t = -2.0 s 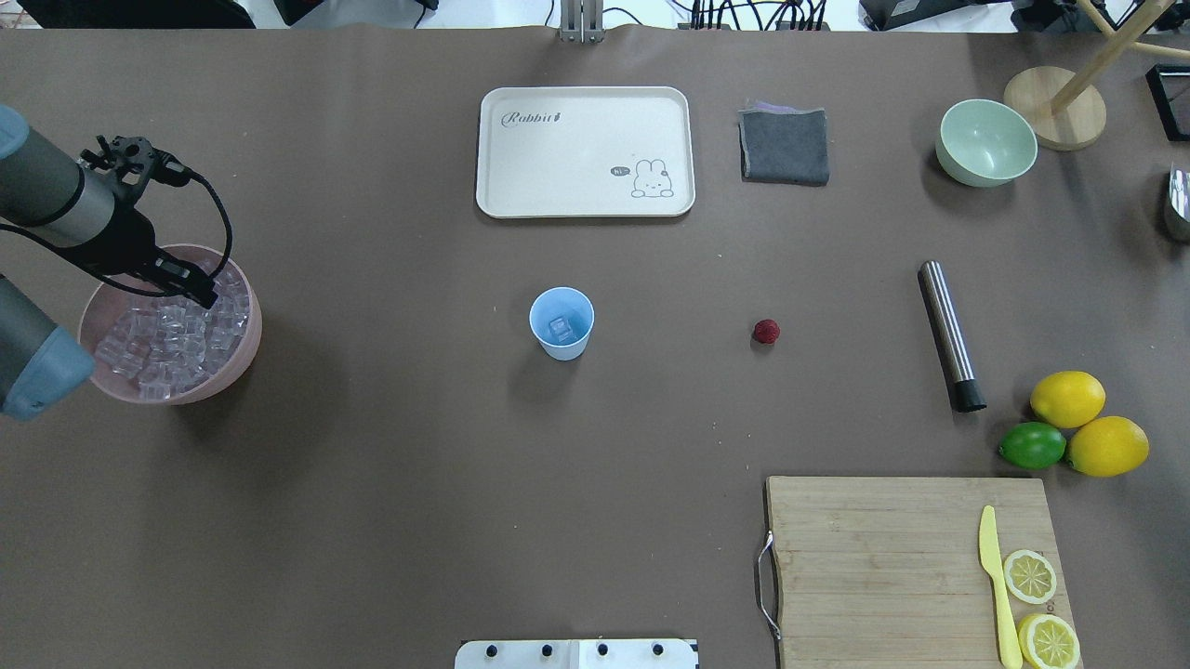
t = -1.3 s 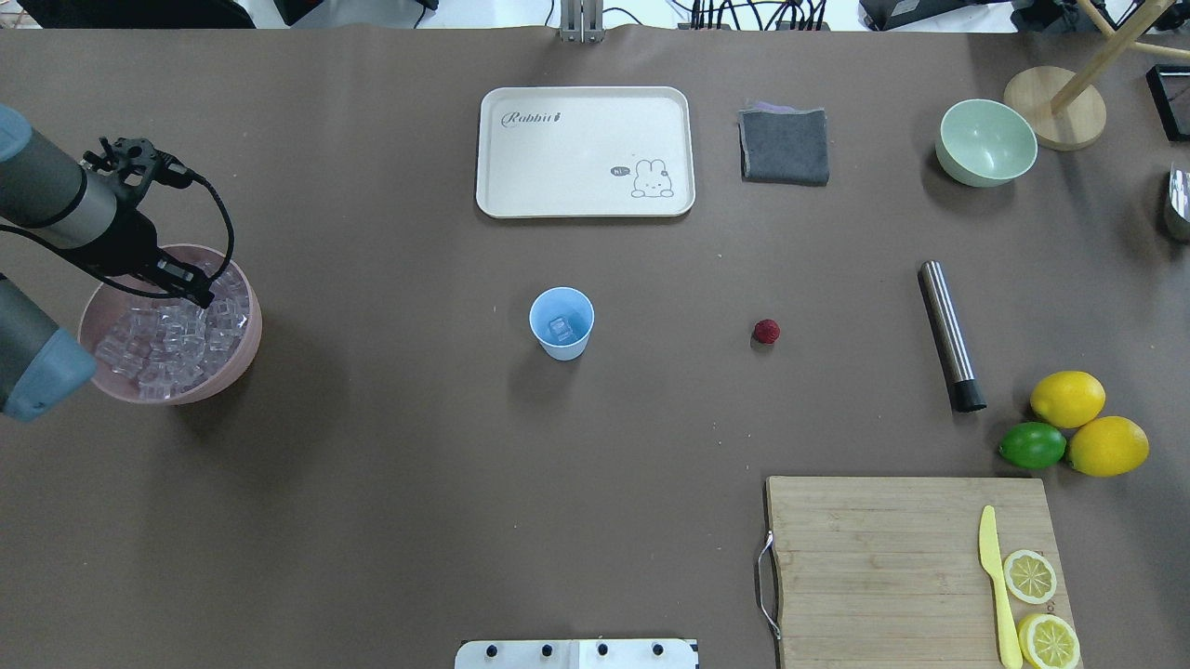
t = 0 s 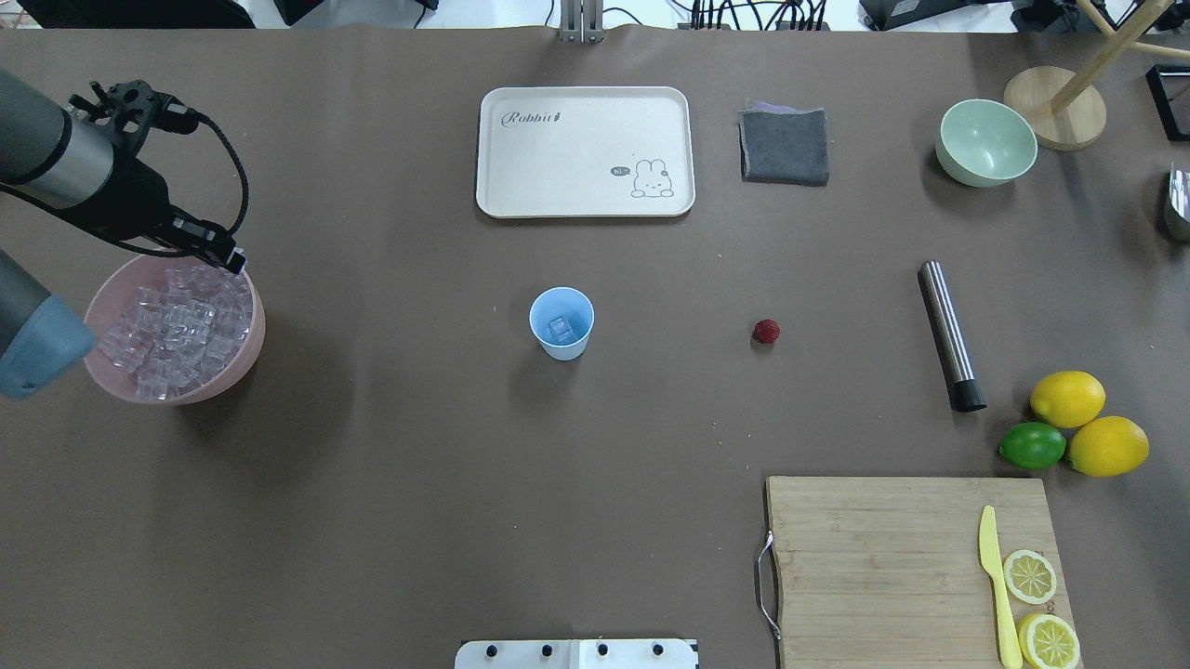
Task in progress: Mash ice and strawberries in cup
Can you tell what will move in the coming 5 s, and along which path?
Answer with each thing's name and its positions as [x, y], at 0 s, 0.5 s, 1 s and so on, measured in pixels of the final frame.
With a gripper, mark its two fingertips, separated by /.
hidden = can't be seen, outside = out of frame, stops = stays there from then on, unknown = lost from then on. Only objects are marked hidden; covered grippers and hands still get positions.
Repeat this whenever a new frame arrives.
clear ice cube: [240, 268] [378, 286] [523, 309] [542, 321] [554, 329] stops
robot's left gripper: [228, 262]/[244, 267] [366, 286]/[384, 287] [500, 308]/[518, 307] [536, 315]/[555, 311] [535, 323]/[568, 317] [481, 318]/[553, 309] [303, 271]/[384, 287] [48, 208]/[128, 241] outside outside outside
robot's right gripper: outside outside outside outside outside outside [1152, 220]/outside [981, 220]/[1053, 232] [872, 245]/[942, 259] [823, 270]/[895, 281] [799, 299]/[869, 306]

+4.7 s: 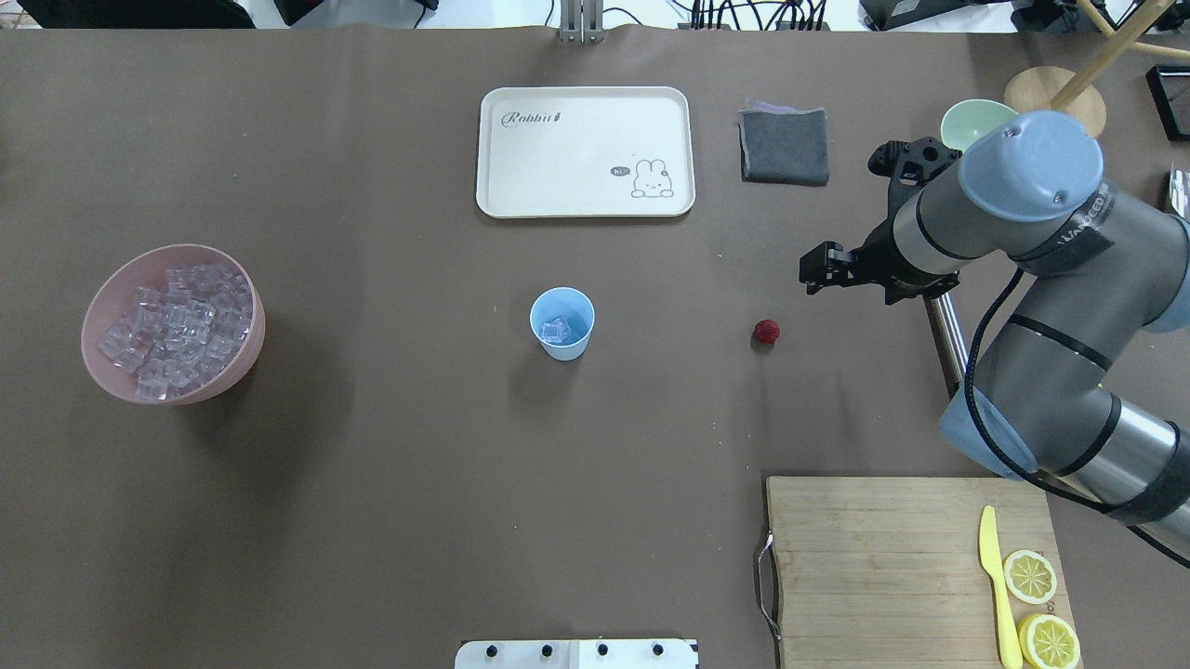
robot's right gripper: [810, 288]/[882, 297] [779, 302]/[848, 311] [748, 302]/[814, 312] [738, 311]/[802, 321] [731, 327]/[792, 336] [735, 336]/[776, 342] [728, 329]/[750, 332] [663, 298]/[686, 300] [605, 277]/[630, 280] [555, 286]/[580, 288] [537, 309]/[562, 310]

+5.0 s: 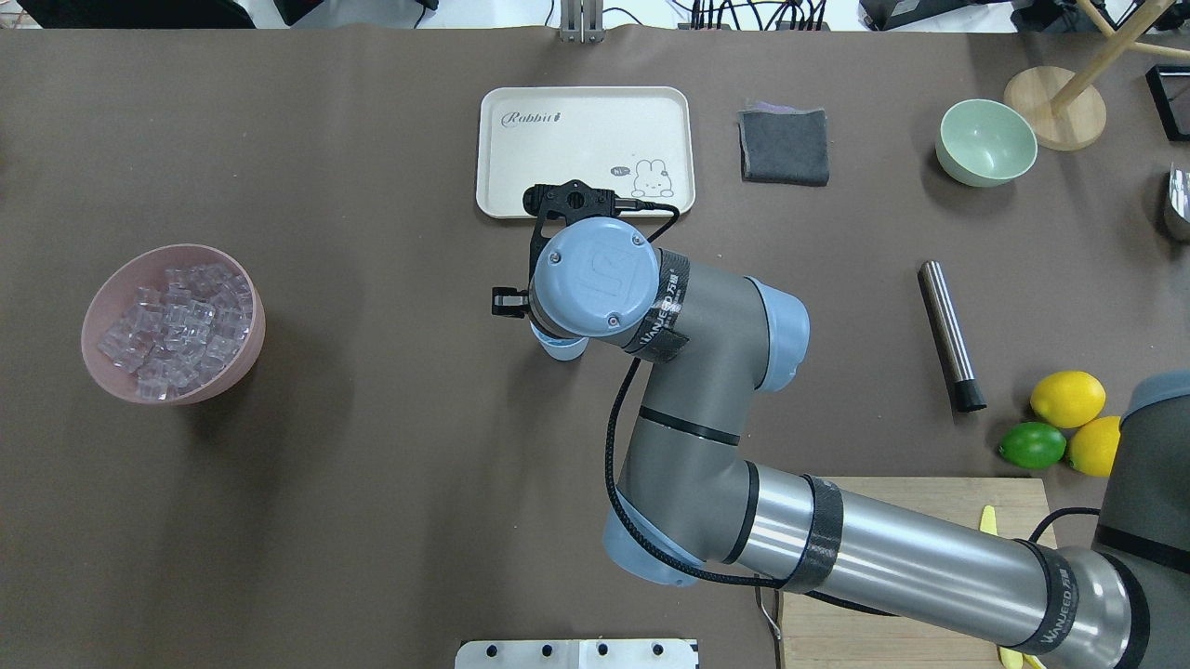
robot's right gripper: [537, 309]/[562, 310] [528, 297]/[586, 299] [556, 297]/[632, 303] [649, 275]/[726, 275] [781, 254]/[858, 244] [869, 259]/[944, 251] [911, 268]/[982, 262] [926, 289]/[995, 286] [903, 310]/[964, 307] [906, 309]/[961, 306] [915, 301]/[965, 299]

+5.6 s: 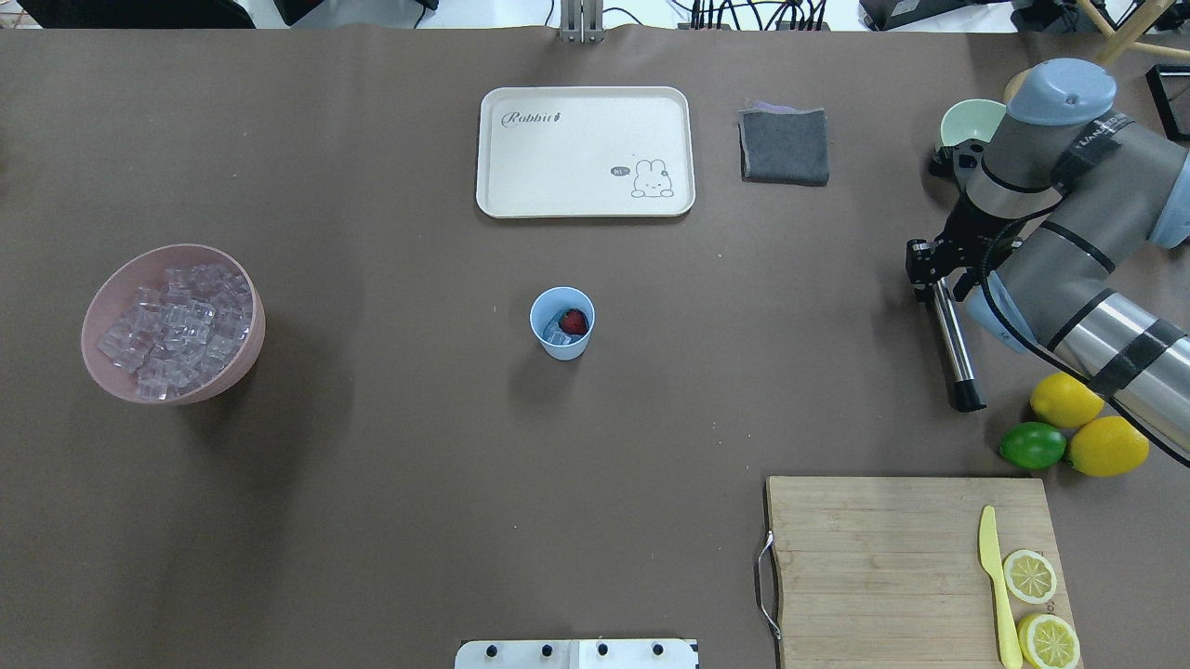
steel muddler with black tip: [950, 334] [943, 329] [923, 308] [896, 293] [846, 267] [815, 249] [766, 238] [648, 238] [553, 234] [521, 246] [524, 259]
robot's right gripper: [917, 299]/[954, 298] [920, 298]/[939, 297] [898, 273]/[917, 271] [864, 256]/[883, 251] [805, 230]/[823, 222] [774, 210]/[793, 199] [712, 214]/[729, 200] [601, 202]/[617, 185] [507, 207]/[524, 188] [482, 221]/[499, 202] [507, 262]/[522, 242]

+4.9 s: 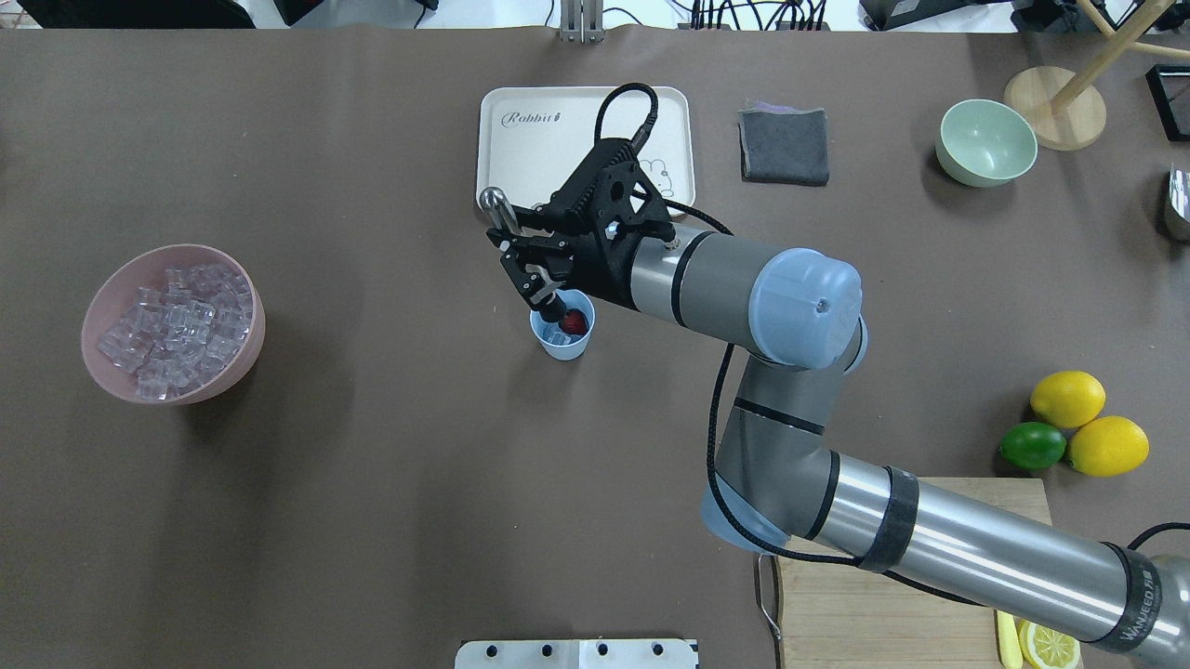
steel muddler with black tip: [524, 256] [523, 267] [523, 277] [532, 271] [542, 276] [560, 275] [595, 246] [631, 217] [774, 240] [894, 283] [935, 305]
robot's right gripper: [501, 250]/[516, 230] [511, 283]/[526, 264] [483, 253]/[499, 233] [480, 235]/[496, 215] [513, 259]/[528, 241] [507, 255]/[521, 236] [499, 203]/[518, 186] [567, 166]/[590, 154] [747, 183]/[768, 177] [862, 234]/[884, 234] [906, 263]/[927, 263]

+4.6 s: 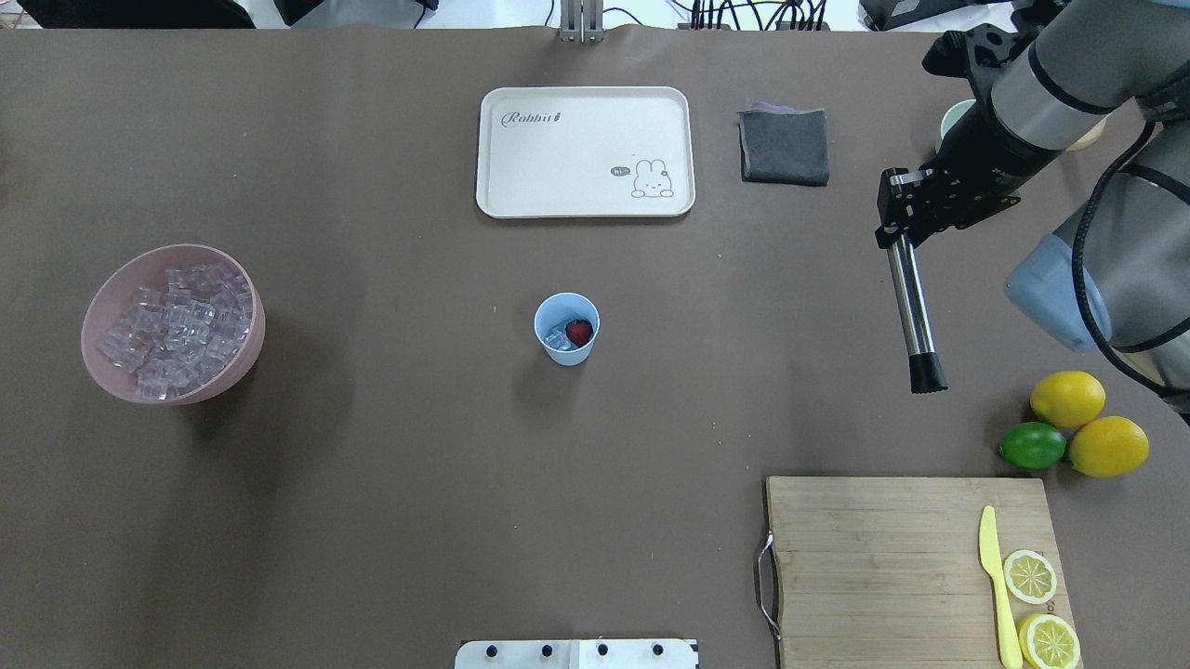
steel muddler with black tip: [911, 292] [941, 308] [949, 314] [953, 319] [947, 327] [941, 334] stops
robot's right gripper: [875, 241]/[898, 242] [911, 266]/[931, 266] [924, 276]/[943, 275] [922, 284]/[941, 283] [915, 294]/[934, 294] [913, 298]/[931, 297] [907, 298]/[938, 296] [895, 290]/[956, 286] [921, 259]/[984, 255] [1038, 245]/[1102, 235] outside

